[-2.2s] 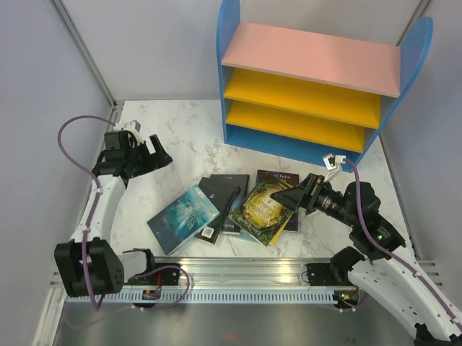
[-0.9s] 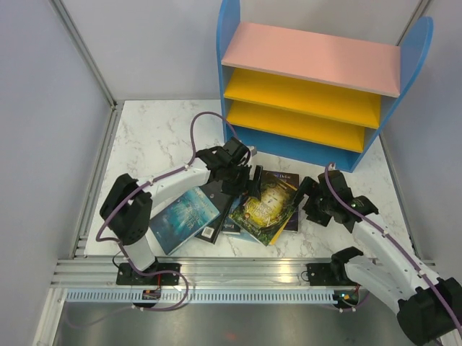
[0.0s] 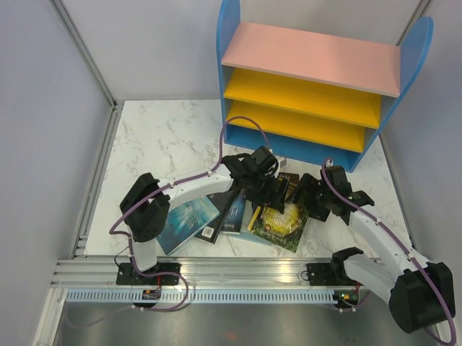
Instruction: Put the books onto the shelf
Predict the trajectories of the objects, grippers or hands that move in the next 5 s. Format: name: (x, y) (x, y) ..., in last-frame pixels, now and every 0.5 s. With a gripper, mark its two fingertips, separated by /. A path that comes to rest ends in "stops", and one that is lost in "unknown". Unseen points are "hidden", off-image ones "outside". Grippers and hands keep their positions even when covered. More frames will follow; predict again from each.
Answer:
green and gold book: (280, 218) (284, 219) (279, 208) (270, 208) (270, 206) (269, 187) (268, 168) (264, 156) (262, 147) (264, 139) (262, 124)
robot's left gripper: (263, 205)/(283, 212) (266, 206)/(286, 212) (261, 203)/(280, 209) (276, 201)/(294, 206) (267, 184)/(285, 186) (240, 161)/(256, 159) (237, 154)/(251, 151) (246, 158)/(250, 152) (250, 144)/(249, 143) (254, 134)/(254, 133) (250, 129)/(251, 125)
robot's right gripper: (286, 201)/(304, 213) (287, 203)/(304, 216) (296, 198)/(297, 198) (285, 194)/(287, 196) (285, 192)/(286, 193) (287, 161)/(288, 162) (288, 151)/(290, 152) (285, 141)/(286, 143) (283, 134)/(284, 136) (276, 148)/(278, 157) (273, 143)/(273, 144)

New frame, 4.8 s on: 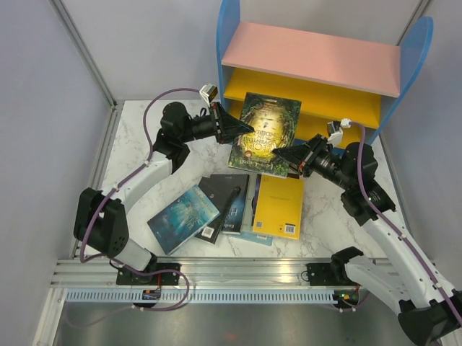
green and gold book: (265, 134) (260, 91) (258, 47) (255, 38) (258, 42) (260, 44) stops
robot's left gripper: (254, 131)/(254, 130) (217, 119)/(221, 114) (212, 137)/(217, 132) (209, 143)/(216, 139) (207, 146)/(215, 141) (229, 166)/(240, 161) (252, 200)/(266, 196) (260, 208)/(273, 205) (273, 211)/(284, 208) (257, 195)/(270, 193) (253, 204)/(267, 203)
robot's right gripper: (274, 152)/(274, 153) (271, 104)/(272, 105) (267, 51)/(268, 52) (261, 40)/(264, 47) (289, 38)/(303, 58) (289, 137)/(305, 148) (291, 207)/(306, 219) (289, 220)/(302, 232) (287, 214)/(291, 219) (286, 206)/(298, 219) (289, 210)/(304, 224)

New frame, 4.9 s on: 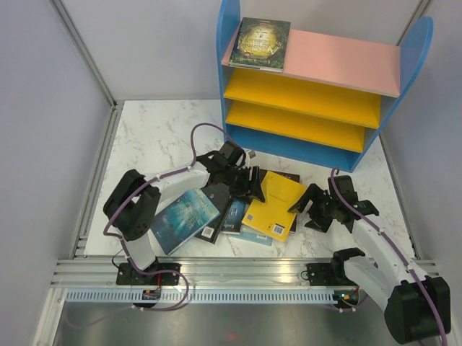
yellow book: (275, 206) (287, 207) (289, 201) (290, 195) (300, 109) (278, 29) (260, 24) (262, 33) stops
robot's left gripper: (251, 202)/(265, 201) (266, 210)/(279, 210) (272, 206)/(285, 205) (268, 204)/(282, 201) (233, 167)/(245, 162) (228, 175)/(240, 169) (226, 172)/(239, 167) (226, 170)/(239, 164) (226, 171)/(239, 165) (230, 171)/(243, 165) (249, 185)/(263, 181)
robot's right gripper: (289, 210)/(304, 224) (290, 209)/(304, 221) (290, 204)/(296, 212) (291, 199)/(293, 200) (301, 123)/(303, 124) (281, 35)/(282, 37) (266, 11)/(270, 32) (277, 34)/(288, 52) (296, 45)/(309, 62) (282, 83)/(294, 92) (287, 194)/(304, 207)

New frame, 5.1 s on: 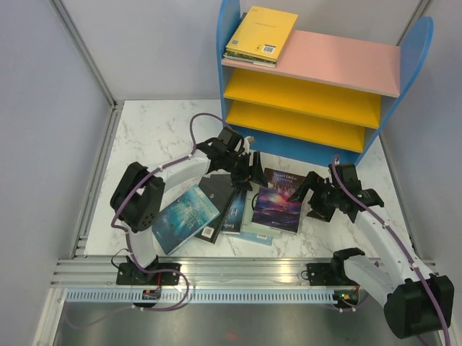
purple Daniel Defoe book: (279, 200) (280, 197) (282, 195) (285, 132) (288, 45) (275, 21) (262, 24) (261, 27) stops
robot's left gripper: (253, 189)/(267, 186) (258, 202)/(273, 199) (261, 202)/(274, 200) (239, 169)/(251, 164) (230, 182)/(243, 176) (228, 180)/(241, 174) (226, 178)/(239, 172) (226, 174)/(241, 169) (205, 171)/(220, 165) (192, 188)/(207, 180) (200, 192)/(213, 184)
robot's right gripper: (289, 200)/(306, 214) (284, 210)/(298, 225) (285, 207)/(286, 209) (296, 171)/(298, 173) (301, 58)/(303, 60) (273, 26)/(274, 30) (271, 12)/(277, 34) (283, 44)/(295, 61) (268, 151)/(281, 159) (248, 191)/(257, 198) (235, 202)/(243, 207)

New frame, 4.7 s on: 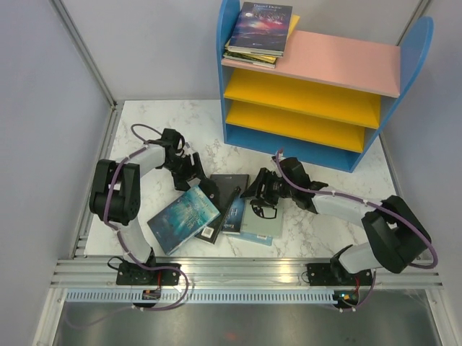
dark blue Wuthering Heights book: (226, 204) (226, 205) (227, 206) (241, 205) (240, 205) (240, 205) (251, 202) (265, 121) (269, 42) (267, 14) (266, 18)
grey book with letter G: (264, 206) (264, 206) (264, 206) (264, 206) (264, 206) (264, 206) (271, 206) (275, 206) stops
black book: (212, 210) (210, 210) (210, 210) (221, 206) (220, 205) (220, 205) (219, 202) stops
robot's left gripper: (194, 191)/(208, 183) (204, 193)/(216, 185) (207, 191)/(218, 182) (215, 175)/(226, 166) (214, 195)/(227, 186) (215, 196)/(226, 187) (215, 193)/(226, 183) (214, 174)/(226, 165) stops
robot's right gripper: (242, 196)/(251, 202) (233, 203)/(240, 208) (234, 206)/(239, 210) (259, 196)/(262, 198) (264, 202)/(276, 210) (243, 211)/(252, 216) (249, 212)/(252, 213) (276, 150)/(281, 151) (280, 41)/(283, 44) (279, 16)/(279, 21) (275, 8)/(275, 29)

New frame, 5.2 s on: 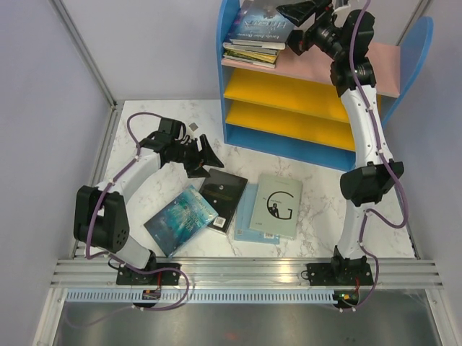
dark blue Wuthering Heights book: (266, 20) (282, 31) (271, 29) (271, 29) (267, 28) (260, 28) (256, 27) stops
robot's left gripper: (211, 175)/(223, 166) (211, 173)/(223, 164) (210, 173)/(223, 164) (210, 171)/(223, 162) (211, 169)/(224, 160) (212, 168)/(224, 159) (211, 167)/(223, 159) (207, 166)/(220, 157) (235, 190)/(250, 188) (244, 215)/(261, 215) (254, 216)/(269, 215)
robot's right gripper: (279, 8)/(281, 30) (293, 34)/(300, 54) (300, 33)/(300, 33) (298, 27)/(298, 27) (332, 11)/(332, 16) (296, 29)/(297, 33) (282, 27)/(284, 32) (315, 27)/(325, 41) (306, 144)/(323, 153) (293, 206)/(311, 220) (279, 212)/(293, 228)

